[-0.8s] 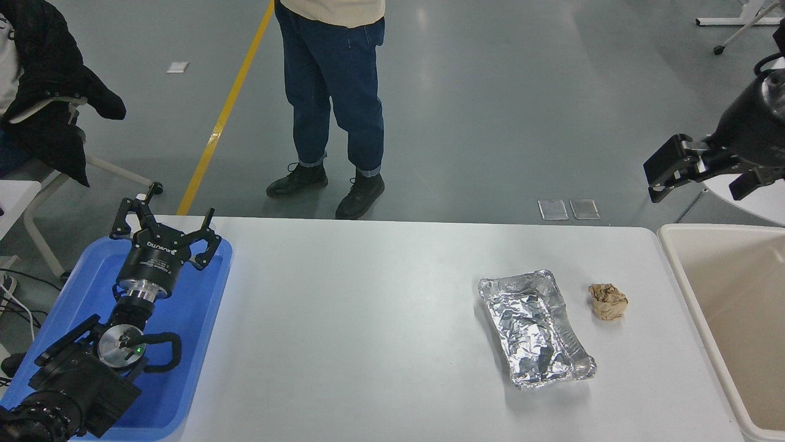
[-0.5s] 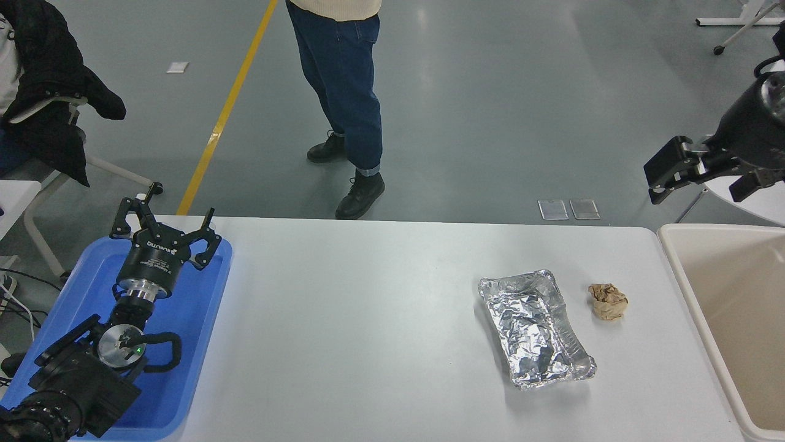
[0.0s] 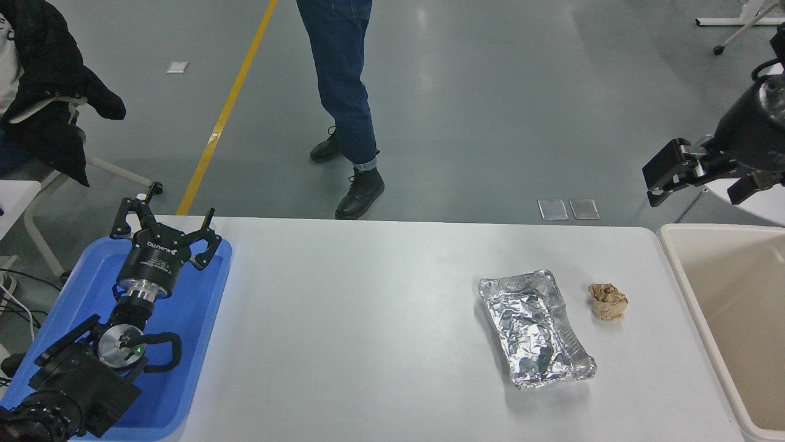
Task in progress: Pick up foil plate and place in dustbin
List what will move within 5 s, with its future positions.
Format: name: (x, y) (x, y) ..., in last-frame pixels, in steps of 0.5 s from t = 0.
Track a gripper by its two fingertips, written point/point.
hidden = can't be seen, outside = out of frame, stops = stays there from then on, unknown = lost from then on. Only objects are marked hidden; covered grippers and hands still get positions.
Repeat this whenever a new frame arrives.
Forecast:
silver foil plate: (535, 329) (535, 329) (535, 329) (535, 329) (535, 329) (535, 329) (535, 329) (535, 329) (540, 325) (543, 317) (547, 263)
robot's right gripper: (660, 202)/(736, 199) (660, 206)/(736, 204) (625, 214)/(695, 212) (598, 243)/(662, 241) (564, 298)/(613, 285) (553, 331)/(597, 317) (552, 339)/(595, 331) (575, 341)/(578, 340) (580, 361)/(580, 361) (585, 360)/(585, 360) (590, 313)/(590, 313)

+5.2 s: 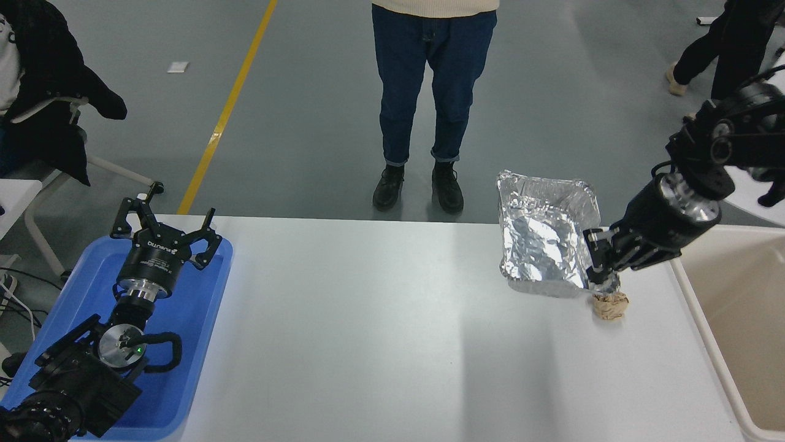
silver foil plate: (549, 233) (594, 153) (680, 159) (784, 206) hidden (784, 302) (784, 295) (784, 292) hidden hidden hidden
robot's right gripper: (599, 271)/(599, 271) (643, 203)/(643, 203) (733, 203)/(733, 203) outside outside outside outside outside outside outside (766, 313)/outside

